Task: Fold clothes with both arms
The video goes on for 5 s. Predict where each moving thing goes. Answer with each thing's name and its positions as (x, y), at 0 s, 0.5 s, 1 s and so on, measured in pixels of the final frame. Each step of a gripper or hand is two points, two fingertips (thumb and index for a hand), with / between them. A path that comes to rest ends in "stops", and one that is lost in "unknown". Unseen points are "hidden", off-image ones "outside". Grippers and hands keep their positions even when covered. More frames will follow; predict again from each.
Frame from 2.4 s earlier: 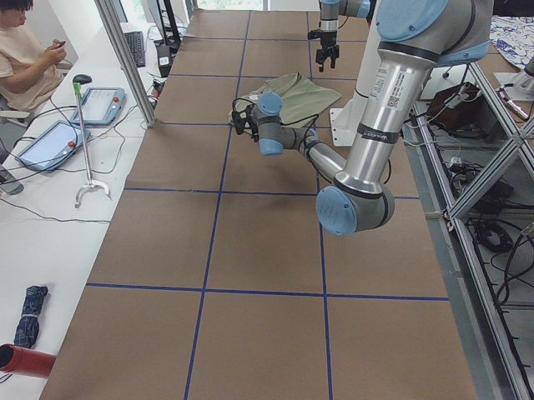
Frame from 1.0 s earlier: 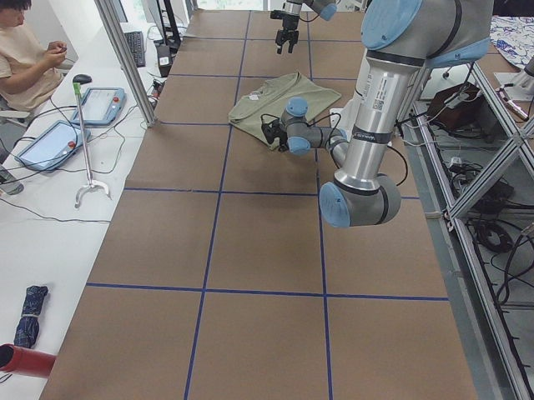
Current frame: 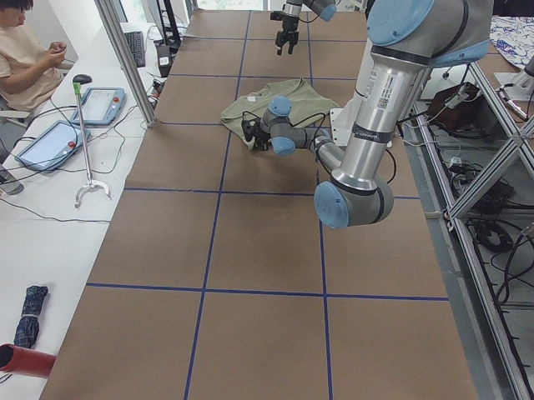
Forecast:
olive green shirt: (277, 108) (261, 117) (244, 126) (236, 130) stops
human hand on the right: (60, 44)/(66, 47) (60, 45)/(66, 47) (60, 46)/(67, 48) (60, 46)/(66, 48) (59, 45)/(65, 48) (60, 44)/(66, 46) (63, 42)/(69, 45) (65, 40)/(72, 43) (74, 36)/(81, 38) (85, 32)/(91, 32) (95, 28)/(101, 26)
robot's left gripper: (258, 146)/(258, 146) (213, 142)/(213, 142) (181, 143)/(181, 143) (191, 147)/(192, 134) (212, 145)/(214, 129) (216, 149)/(217, 133) (216, 151)/(217, 135) (217, 153)/(218, 137) (217, 152)/(218, 136) stops
robot's right gripper: (279, 56)/(289, 55) (277, 56)/(287, 55) (274, 55)/(285, 54) (269, 62)/(279, 61) (268, 89)/(277, 85) (275, 106)/(274, 98) (282, 113)/(277, 105) (287, 117)/(282, 110) (284, 114)/(284, 113) (285, 107)/(285, 107) (293, 109)/(291, 105)

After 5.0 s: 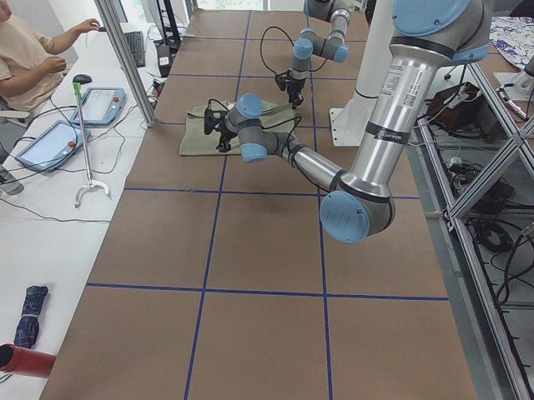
robot's right gripper: (293, 109)/(291, 106) (288, 107)/(282, 96) (277, 111)/(270, 99) (273, 112)/(267, 100) (272, 111)/(266, 99) (273, 99)/(266, 87) (260, 102)/(254, 89) (242, 112)/(238, 99) (231, 114)/(228, 101) (218, 98)/(214, 85) (231, 99)/(231, 88)

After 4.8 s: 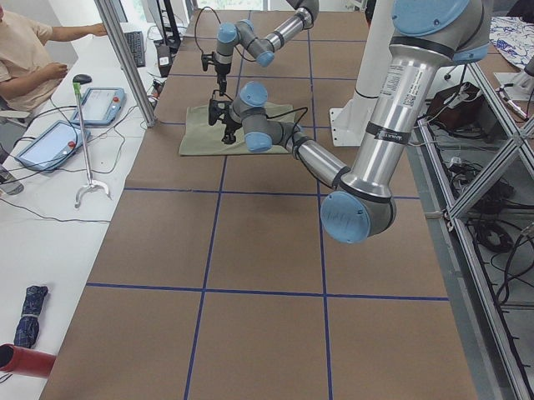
human hand on the left: (62, 63)/(68, 68) (62, 64)/(68, 68) (62, 64)/(67, 68) (62, 65)/(67, 68) (57, 59)/(63, 63) (47, 46)/(52, 50) (36, 32)/(42, 36) (37, 30)/(44, 33) (40, 29)/(47, 32) (40, 29)/(46, 29) (39, 28)/(45, 27)
human hand on the right: (102, 33)/(108, 31) (101, 35)/(108, 33) (101, 35)/(107, 33) (100, 35)/(107, 33) (90, 35)/(95, 32) (65, 34)/(66, 31) (41, 33)/(38, 30) (40, 31)/(35, 27) (41, 28)/(36, 24) (39, 27)/(33, 22) (37, 26)/(31, 20)
robot's right gripper: (224, 97)/(222, 85) (247, 104)/(251, 95) (271, 107)/(278, 101) (279, 111)/(288, 105) (280, 112)/(289, 106) (281, 109)/(290, 103) (281, 111)/(290, 105) (281, 113)/(289, 107) (281, 113)/(288, 108) (284, 111)/(285, 110) (284, 108)/(284, 107)

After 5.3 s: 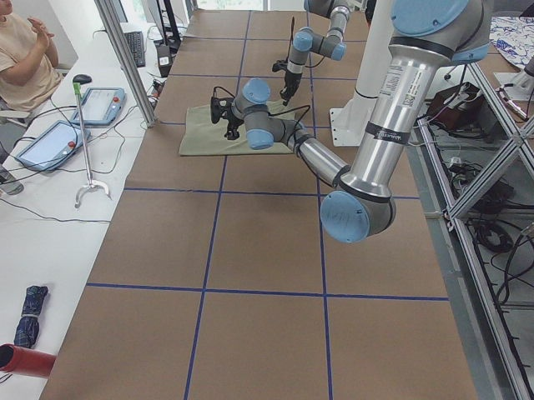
olive green shirt: (239, 128) (239, 128) (239, 128) (239, 127) (239, 127) (239, 127) (239, 127) (239, 127) (244, 126) (251, 124) (251, 123)
human hand on the left: (39, 28)/(44, 26) (39, 28)/(44, 24) (38, 27)/(43, 21) (37, 25)/(42, 19) (36, 23)/(41, 17) (35, 22)/(39, 14) (35, 22)/(40, 14) (35, 22)/(41, 13) (32, 21)/(38, 12) (27, 20)/(31, 9) (23, 20)/(27, 8)
human hand on the right: (36, 25)/(29, 19) (36, 24)/(30, 17) (37, 23)/(31, 15) (38, 22)/(33, 14) (39, 21)/(35, 13) (41, 20)/(37, 12) (43, 19)/(39, 12) (44, 19)/(41, 11) (43, 19)/(40, 11) (40, 20)/(38, 11) (37, 20)/(36, 10)
robot's left gripper: (226, 136)/(225, 120) (244, 132)/(240, 116) (278, 137)/(271, 123) (294, 147)/(286, 135) (298, 151)/(291, 140) (300, 152)/(295, 144) (297, 150)/(295, 147) (296, 144)/(295, 144) (309, 131)/(309, 130) (309, 108)/(309, 107) (270, 106)/(270, 105)
robot's right gripper: (285, 106)/(285, 106) (285, 104)/(286, 104) (286, 103)/(286, 103) (286, 103)/(286, 103) (286, 103)/(286, 102) (286, 103)/(286, 102) (286, 103)/(286, 102) (286, 102)/(286, 102) (297, 97)/(297, 97) (296, 80)/(297, 80) (266, 79)/(267, 79)

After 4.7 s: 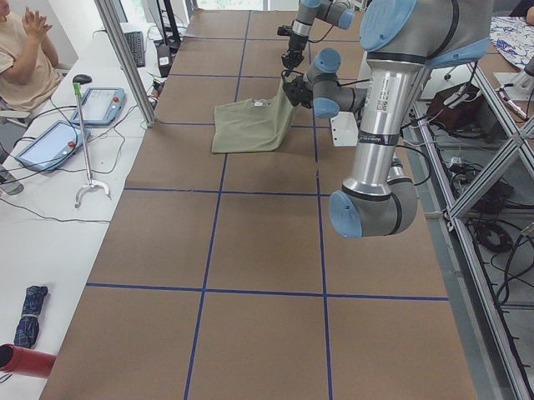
olive green shirt: (255, 123) (249, 124) (243, 125) stops
human hand on the left: (25, 20)/(28, 8) (22, 20)/(25, 8) (18, 19)/(22, 8) (17, 19)/(20, 7) (20, 17)/(23, 6) (25, 15)/(30, 5) (29, 13)/(35, 4) (31, 12)/(38, 3) (32, 11)/(40, 2) stops
human hand on the right: (38, 21)/(37, 11) (36, 20)/(35, 10) (34, 19)/(33, 9) (32, 19)/(30, 8) (33, 17)/(31, 6) (36, 14)/(34, 3) (39, 12)/(37, 1) (40, 11)/(40, 0) (41, 10)/(43, 0) stops
robot's left gripper: (295, 103)/(295, 102) (256, 112)/(256, 111) (236, 122)/(236, 122) (211, 138)/(211, 137) (192, 154)/(191, 136) (193, 172)/(197, 153) (184, 211)/(198, 190) (174, 249)/(191, 224) (194, 265)/(207, 237) (207, 268)/(219, 240) (220, 269)/(231, 241)
robot's right gripper: (285, 77)/(286, 77) (255, 82)/(256, 82) (236, 92)/(236, 92) (223, 100)/(225, 99) (207, 79)/(213, 74) (208, 55)/(213, 48) (216, 17)/(218, 11) (230, 3)/outside (244, 7)/(244, 0) (253, 11)/(253, 4) (255, 14)/(255, 7)

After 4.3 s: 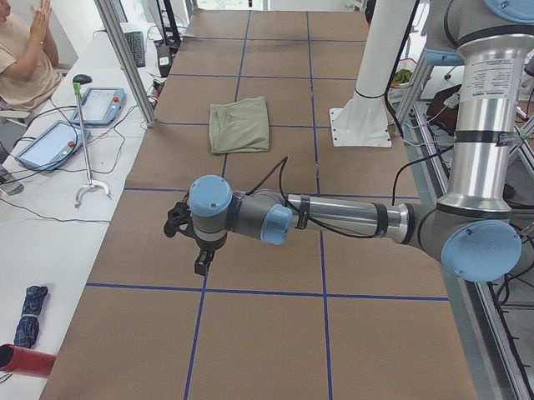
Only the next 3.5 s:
human hand on the left: (33, 11)/(41, 1) (34, 11)/(42, 2) (35, 11)/(42, 2) (32, 10)/(40, 2) (27, 8)/(35, 1) (25, 7)/(33, 1) stops
robot's left gripper: (205, 268)/(217, 240) (213, 266)/(225, 238) (230, 275)/(239, 246) (252, 282)/(259, 253) (255, 283)/(262, 254) (248, 280)/(255, 251) (238, 278)/(245, 250) (235, 278)/(242, 249)
robot's right gripper: (250, 8)/(250, 1) (256, 13)/(255, 6) (254, 15)/(255, 7) (255, 15)/(256, 8) stops

